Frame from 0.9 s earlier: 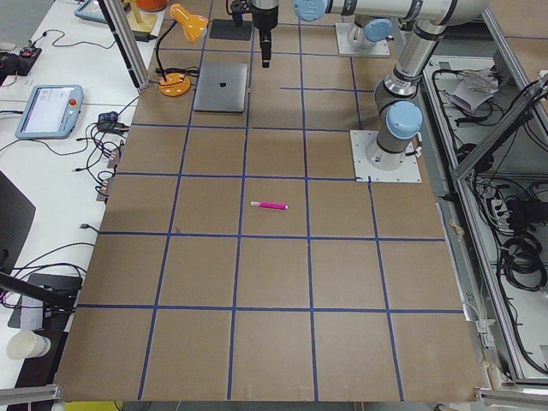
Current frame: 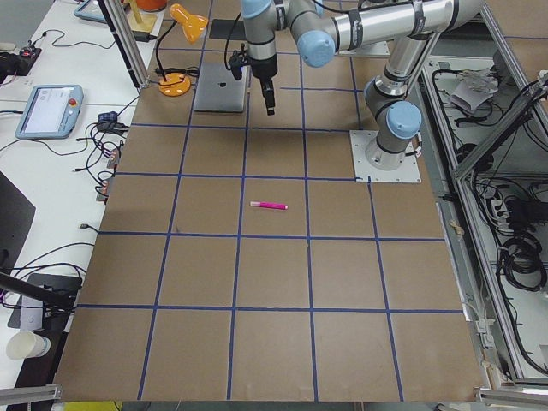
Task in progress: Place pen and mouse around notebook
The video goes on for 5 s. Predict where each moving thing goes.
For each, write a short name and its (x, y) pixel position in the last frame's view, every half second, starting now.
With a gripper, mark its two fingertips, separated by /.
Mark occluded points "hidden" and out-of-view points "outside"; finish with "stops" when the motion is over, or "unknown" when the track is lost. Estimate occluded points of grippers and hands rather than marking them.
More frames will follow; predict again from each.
pink pen: (269, 205) (269, 205) (269, 205) (269, 203) (269, 201) (266, 188) (261, 163) (255, 138) (259, 106) (264, 94) (268, 90)
white computer mouse: hidden hidden (267, 9) (267, 9) (267, 9) (261, 12) (248, 16) (235, 21) (231, 26) stops
right gripper: (271, 115)/(271, 109) (266, 163)/(266, 156) (261, 205)/(262, 198) (262, 206)/(262, 200) (263, 207)/(263, 201) (262, 195)/(261, 190) (261, 168)/(258, 163) (260, 141)/(254, 137) (264, 108)/(257, 106) (268, 96)/(261, 95) (272, 92)/(265, 91)
left gripper: outside outside outside outside outside (261, 16)/(261, 10) (247, 20)/(247, 15) (233, 24)/(233, 19) (229, 29)/(229, 24) (228, 26)/(228, 21) (228, 20)/(228, 15)

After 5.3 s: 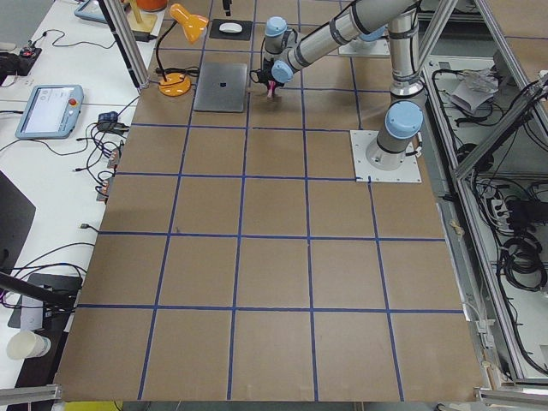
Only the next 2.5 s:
right gripper: (275, 89)/(268, 88) (277, 83)/(267, 81) (280, 79)/(271, 74) (279, 76)/(276, 70) (270, 73)/(268, 68) (261, 70)/(261, 65)

